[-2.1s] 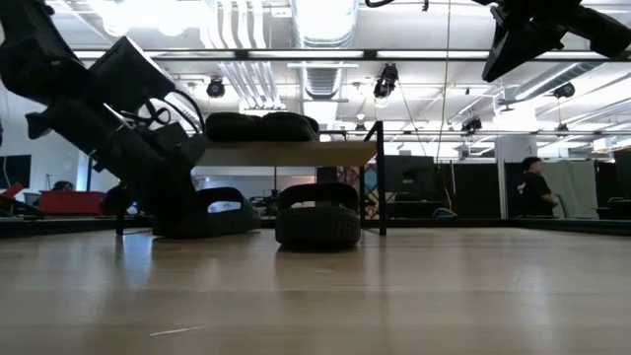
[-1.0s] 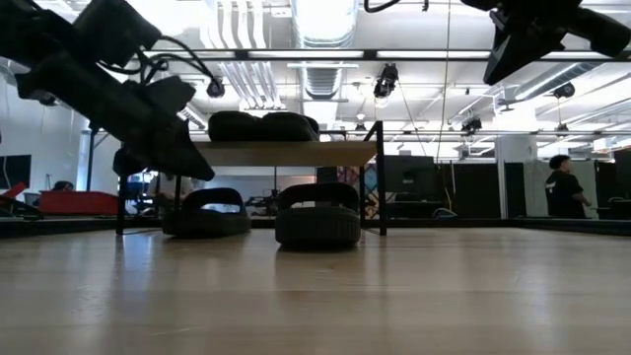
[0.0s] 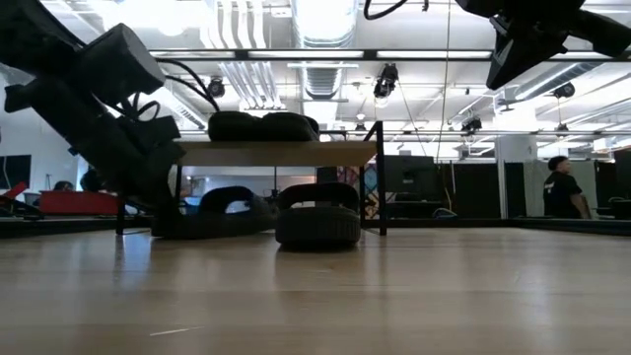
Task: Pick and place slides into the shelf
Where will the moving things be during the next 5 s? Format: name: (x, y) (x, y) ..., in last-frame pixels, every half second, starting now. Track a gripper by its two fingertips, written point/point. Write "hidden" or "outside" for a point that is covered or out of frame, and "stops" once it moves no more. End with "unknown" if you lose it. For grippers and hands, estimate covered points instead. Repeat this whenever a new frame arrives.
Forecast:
robot's left gripper: (177, 210)/(178, 210) (199, 183)/(200, 183) (169, 203)/(170, 203) (184, 211)/(184, 211) (200, 197)/(200, 197) (202, 179)/(202, 179) (171, 220)/(171, 220) (186, 221)/(186, 221) (206, 198)/(207, 198) (164, 151)/(164, 150) (147, 103)/(146, 102)
robot's right gripper: (490, 89)/(490, 89) (486, 91)/(486, 91) (488, 94)/(488, 94) (488, 95)/(488, 95) (488, 95)/(488, 95) (487, 95)/(487, 95) (489, 98)/(489, 98) (491, 100)/(491, 100) (495, 105)/(495, 105) (424, 160)/(424, 160) (341, 218)/(341, 218)

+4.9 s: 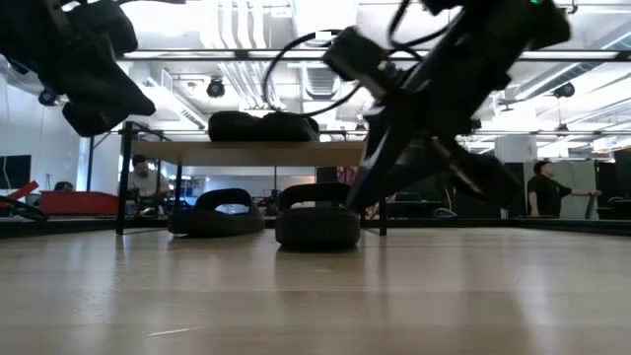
black slide sandal: (317, 218) (315, 217) (314, 217) (313, 216) (312, 216) (307, 216) (301, 215) (301, 215) (299, 215) (290, 215) (290, 215)
robot's right gripper: (349, 209)/(349, 209) (330, 226)/(330, 226) (337, 226)/(337, 226) (336, 196)/(336, 196) (324, 203)/(324, 203) (341, 221)/(341, 221) (324, 193)/(324, 193) (367, 205)/(367, 205) (344, 225)/(344, 225) (311, 207)/(311, 207) (324, 211)/(324, 211)

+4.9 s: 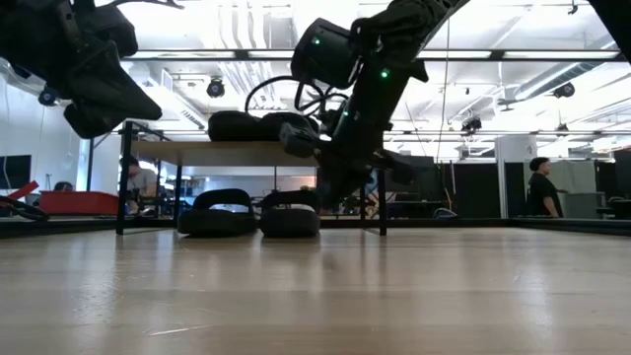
robot's left gripper: (154, 109)/(154, 108) (154, 111)/(154, 110) (152, 118)/(152, 117) (161, 174)/(162, 174) (197, 189)/(197, 189) (204, 208)/(204, 207) (195, 193)/(195, 193) (181, 199)/(182, 199) (187, 204)/(188, 204) (202, 114)/(202, 113) (170, 12)/(169, 10)
robot's right gripper: (322, 207)/(322, 207) (304, 227)/(304, 227) (320, 221)/(320, 221) (322, 186)/(322, 186) (357, 166)/(357, 166) (360, 166)/(360, 166) (360, 165)/(360, 165) (359, 165)/(359, 165) (359, 166)/(359, 166) (338, 131)/(338, 131) (330, 15)/(330, 15)

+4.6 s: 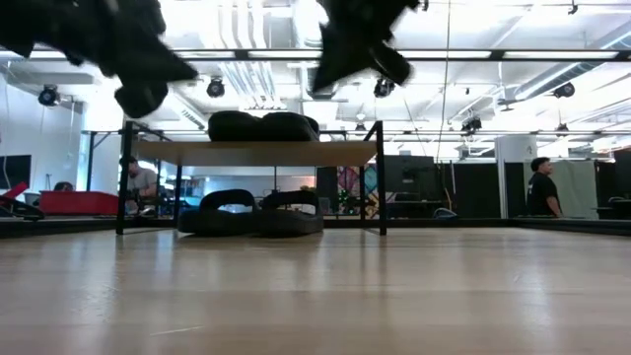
robot's left gripper: (193, 81)/(193, 80) (167, 6)/(166, 4) outside outside (172, 10)/(171, 9) (139, 41)/(138, 40) (147, 87)/(147, 86) (146, 97)/(146, 96) (148, 102)/(148, 101) stops
robot's right gripper: (316, 102)/(316, 102) (343, 4)/(343, 4) outside (413, 10)/(413, 10) (460, 38)/(460, 38) (484, 33)/(484, 33) (482, 79)/(482, 79) (477, 111)/(477, 111) (479, 109)/(479, 109) (484, 119)/(484, 119) (480, 127)/(480, 127)

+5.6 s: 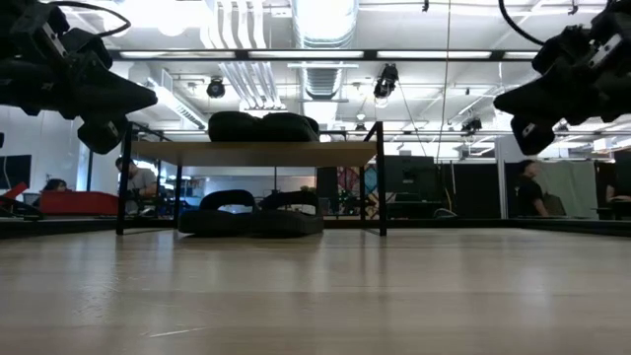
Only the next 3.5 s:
robot's right gripper: (494, 104)/(494, 104) (510, 78)/(510, 78) (512, 83)/(512, 83) stops

